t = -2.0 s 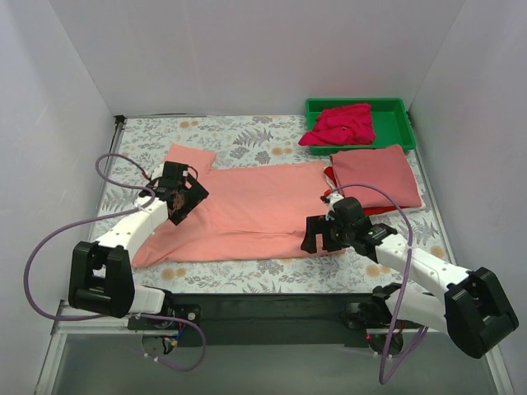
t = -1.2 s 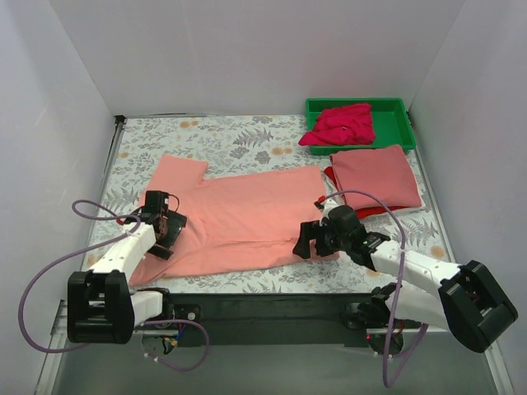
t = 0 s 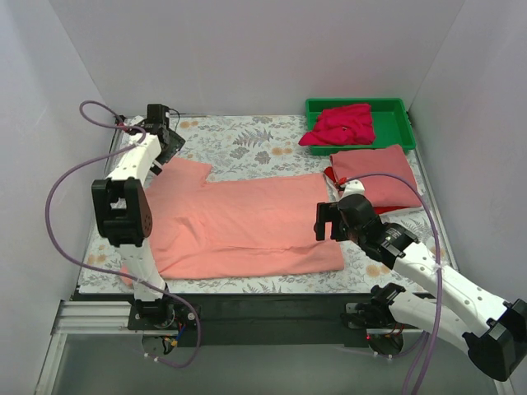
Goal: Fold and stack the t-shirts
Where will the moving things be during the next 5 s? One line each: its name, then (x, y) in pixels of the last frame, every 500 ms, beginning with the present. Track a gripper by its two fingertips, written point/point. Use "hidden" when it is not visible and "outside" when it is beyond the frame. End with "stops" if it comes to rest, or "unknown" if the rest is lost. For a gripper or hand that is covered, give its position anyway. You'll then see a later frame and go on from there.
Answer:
robot's left gripper: (160, 170)/(177, 151) (157, 161)/(175, 149) (161, 161)/(174, 154) (172, 158)/(174, 157) (173, 168)/(174, 167) (172, 163)/(173, 163) (169, 168)/(170, 167) (167, 163)/(168, 163) (166, 163)/(167, 162) (166, 164)/(167, 164) (165, 167)/(166, 167)
robot's right gripper: (315, 227)/(343, 224) (320, 230)/(347, 226) (322, 231)/(349, 227) (323, 232)/(351, 227) (316, 219)/(344, 215) (298, 177)/(324, 177) (296, 164)/(318, 165) (303, 172)/(323, 173) (306, 174)/(321, 175) (313, 178)/(315, 178) (313, 177)/(313, 177)

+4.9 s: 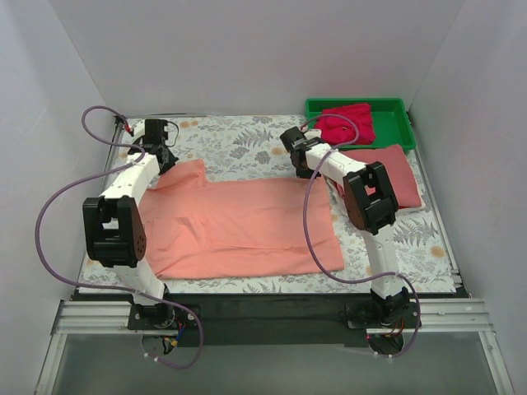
salmon pink t-shirt: (232, 226) (232, 228) (233, 233) (235, 242) (237, 244) stops
robot's left gripper: (165, 167)/(167, 166) (158, 175)/(159, 174) (147, 186)/(148, 185) (143, 214)/(144, 213) (138, 250)/(146, 229) (165, 228)/(179, 203) (189, 232)/(208, 213) (188, 258)/(208, 239) (182, 235)/(197, 220) (184, 240)/(185, 239) (188, 248)/(189, 247)
robot's right gripper: (313, 177)/(313, 177) (316, 182)/(316, 182) (321, 193)/(321, 193) (327, 215)/(327, 215) (329, 241)/(339, 242) (305, 238)/(330, 236) (292, 247)/(316, 241) (296, 251)/(320, 245) (297, 251)/(321, 245) (301, 251)/(325, 246) (303, 254)/(328, 249)

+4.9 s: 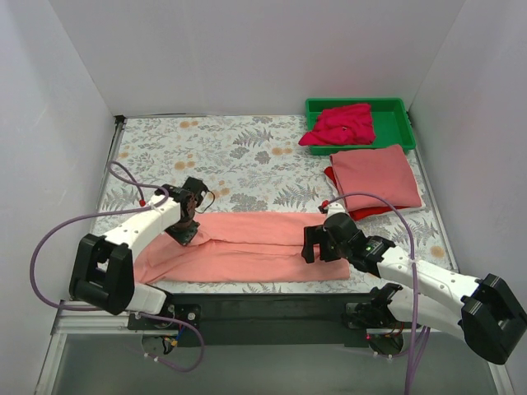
salmon pink t-shirt: (238, 247) (238, 248) (238, 249) (238, 249) (245, 239) (264, 215) (276, 199) stops
robot's left gripper: (185, 244)/(186, 243) (190, 261)/(191, 260) (186, 275)/(203, 262) (186, 261)/(206, 239) (188, 256)/(205, 234) (233, 174)/(252, 158) (255, 148)/(273, 133) (259, 151)/(279, 136) (249, 225)/(276, 213) (232, 282)/(252, 275) (246, 281)/(254, 277)
robot's right gripper: (303, 253)/(327, 248) (303, 254)/(328, 249) (304, 256)/(328, 251) (299, 241)/(324, 234) (295, 243)/(318, 237) (283, 268)/(301, 258) (275, 279)/(290, 266) (277, 259)/(296, 248) (301, 261)/(324, 256) (311, 266)/(327, 264) (314, 269)/(324, 268)

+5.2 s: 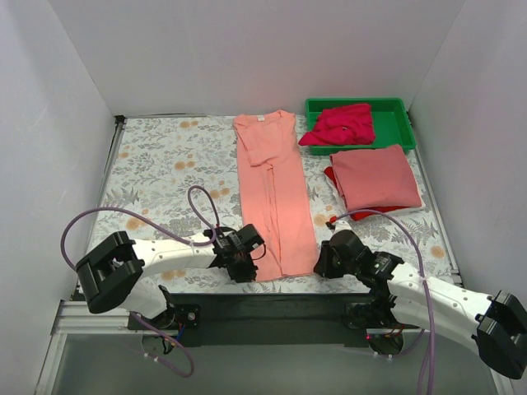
salmon pink t-shirt: (276, 197) (275, 206) (274, 219) (274, 208) (273, 192) (273, 187) stops
robot's left gripper: (251, 280)/(254, 278) (249, 292)/(251, 291) (239, 305)/(241, 305) (255, 257)/(257, 256) (255, 213)/(257, 212) (247, 198)/(248, 197) (249, 191)/(251, 190) (240, 189)/(261, 180) (226, 218)/(250, 205) (229, 241)/(246, 230) (237, 233)/(242, 230)
robot's right gripper: (315, 269)/(317, 269) (313, 286)/(313, 286) (314, 299)/(314, 299) (306, 253)/(306, 253) (305, 213)/(305, 213) (299, 196)/(299, 196) (298, 190)/(298, 190) (290, 184)/(306, 184) (296, 217)/(317, 214) (298, 235)/(315, 233) (302, 232)/(310, 232)

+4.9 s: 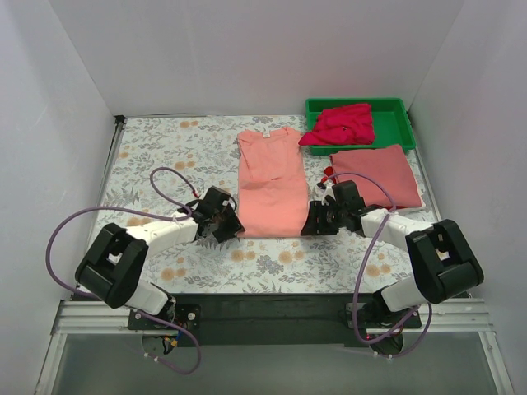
salmon pink t-shirt: (273, 184) (272, 188) (270, 215) (269, 222) (269, 205) (269, 196) stops
robot's left gripper: (234, 235)/(243, 229) (240, 232)/(241, 231) (234, 271)/(236, 270) (240, 259)/(241, 258) (241, 216)/(242, 215) (231, 182)/(233, 181) (228, 174)/(229, 173) (228, 173)/(229, 172) (221, 173)/(239, 159) (229, 182)/(250, 166) (235, 192)/(255, 177)
robot's right gripper: (301, 233)/(311, 232) (306, 235)/(306, 235) (310, 272)/(310, 272) (311, 264)/(311, 264) (311, 216)/(311, 216) (307, 187)/(307, 187) (302, 176)/(302, 176) (297, 169)/(297, 169) (288, 160)/(307, 162) (280, 173)/(298, 172) (272, 183)/(290, 182)

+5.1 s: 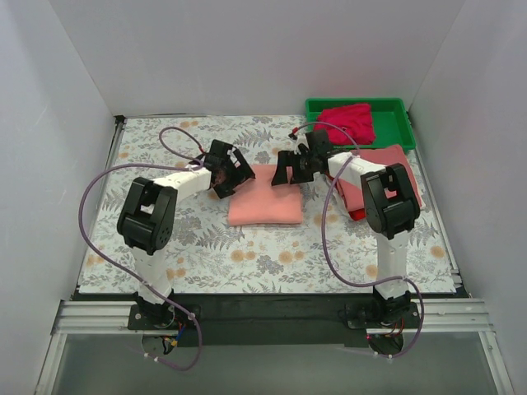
salmon pink t-shirt: (265, 195) (265, 240) (265, 240) (265, 240) (263, 238) (280, 228) (311, 206) (335, 179) (340, 165) (347, 156) (360, 161)
robot's left gripper: (234, 194)/(255, 179) (222, 244)/(247, 229) (205, 240)/(229, 221) (199, 244)/(224, 226) (197, 244)/(223, 226) (193, 246)/(219, 228) (190, 248)/(216, 230) (188, 251)/(214, 232) stops
robot's right gripper: (272, 184)/(289, 183) (273, 231)/(295, 224) (296, 231)/(320, 230) (296, 250)/(312, 250) (289, 248)/(293, 248) (308, 220)/(308, 220) (343, 184)/(343, 184) (360, 154)/(360, 154) (359, 139)/(359, 139) (369, 134)/(369, 134) (395, 146)/(395, 146)

